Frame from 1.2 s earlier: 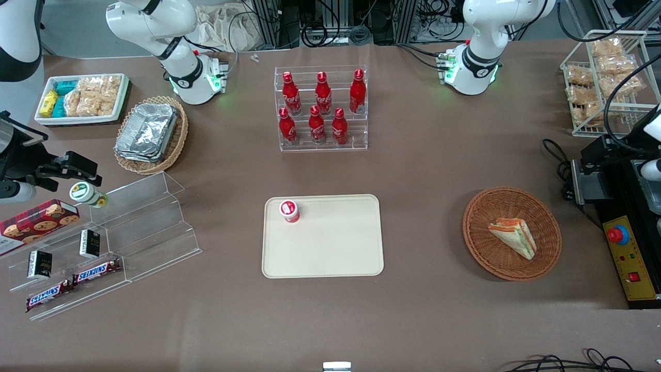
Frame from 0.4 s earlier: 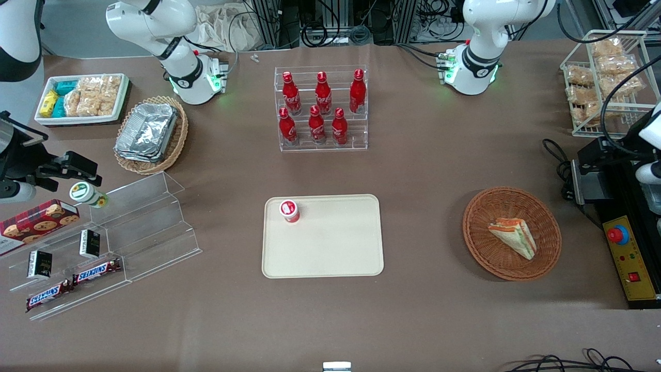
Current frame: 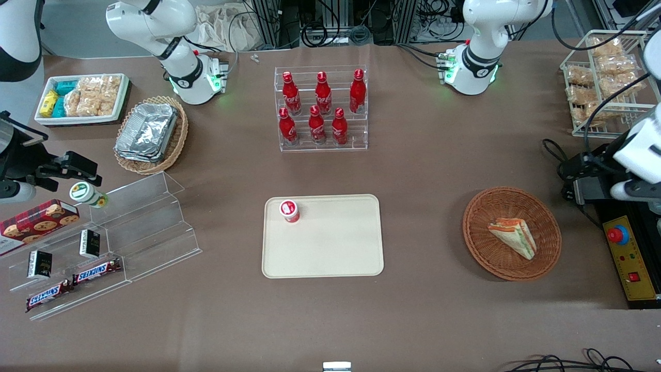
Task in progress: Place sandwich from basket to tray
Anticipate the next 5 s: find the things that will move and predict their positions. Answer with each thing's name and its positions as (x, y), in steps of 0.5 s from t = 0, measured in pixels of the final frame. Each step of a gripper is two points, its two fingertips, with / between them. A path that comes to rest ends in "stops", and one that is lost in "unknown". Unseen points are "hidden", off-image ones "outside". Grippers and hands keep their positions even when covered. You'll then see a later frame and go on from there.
wrapped triangular sandwich: (513, 237) (513, 237) (513, 237) (513, 237) (513, 237) (513, 237) (525, 216) (536, 194) (490, 183) (437, 186) (402, 209)
gripper: (566, 181)/(609, 182) (547, 197)/(584, 193) (537, 220)/(565, 207) (524, 238)/(542, 216) (516, 246)/(531, 223) (513, 241)/(522, 227) (530, 226)/(535, 218) (546, 194)/(550, 190) (488, 178)/(494, 175) (432, 172)/(438, 171) (391, 199)/(397, 199)

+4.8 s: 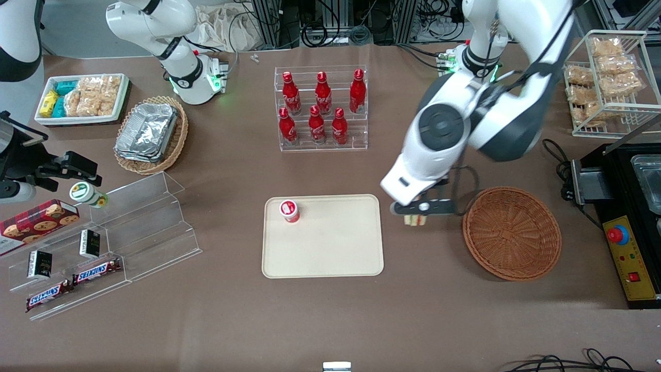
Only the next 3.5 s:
wrapped triangular sandwich: (414, 202) (378, 222) (366, 228) stops
gripper: (409, 190)/(415, 190) (373, 214)/(378, 214) (363, 223)/(367, 223) (362, 223)/(368, 223) (353, 222)/(377, 221) (382, 204)/(414, 204) (457, 184)/(496, 187) (512, 172)/(557, 172)

